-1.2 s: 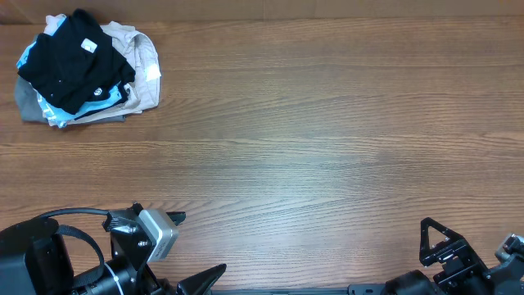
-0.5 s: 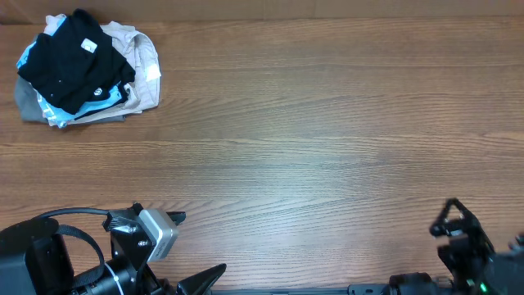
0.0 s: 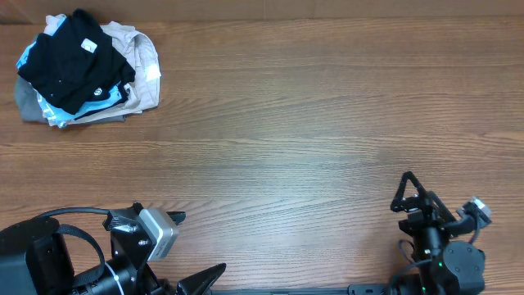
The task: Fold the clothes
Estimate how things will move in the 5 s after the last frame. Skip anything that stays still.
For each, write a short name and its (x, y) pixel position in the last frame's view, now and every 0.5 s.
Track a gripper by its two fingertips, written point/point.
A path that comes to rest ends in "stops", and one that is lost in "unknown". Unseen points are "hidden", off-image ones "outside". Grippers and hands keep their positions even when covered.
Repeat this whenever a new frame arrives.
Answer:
robot's left gripper: (183, 214)/(221, 260) (183, 214)/(221, 260) (183, 214)/(221, 260) (183, 214)/(221, 260) (183, 214)/(221, 260) (183, 214)/(221, 260) (183, 214)/(221, 260) (168, 210)/(213, 251) (173, 183)/(216, 211) (175, 169)/(215, 186) (151, 172)/(193, 174)
robot's right gripper: (402, 173)/(426, 191) (389, 159)/(419, 165) (384, 160)/(422, 162) (381, 162)/(421, 164) (376, 166)/(418, 165) stops

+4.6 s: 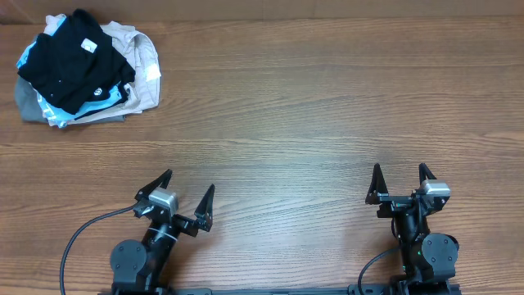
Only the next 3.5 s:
robot's left gripper: (171, 170)/(211, 183) (145, 173)/(187, 172) (134, 172)/(178, 170) stops

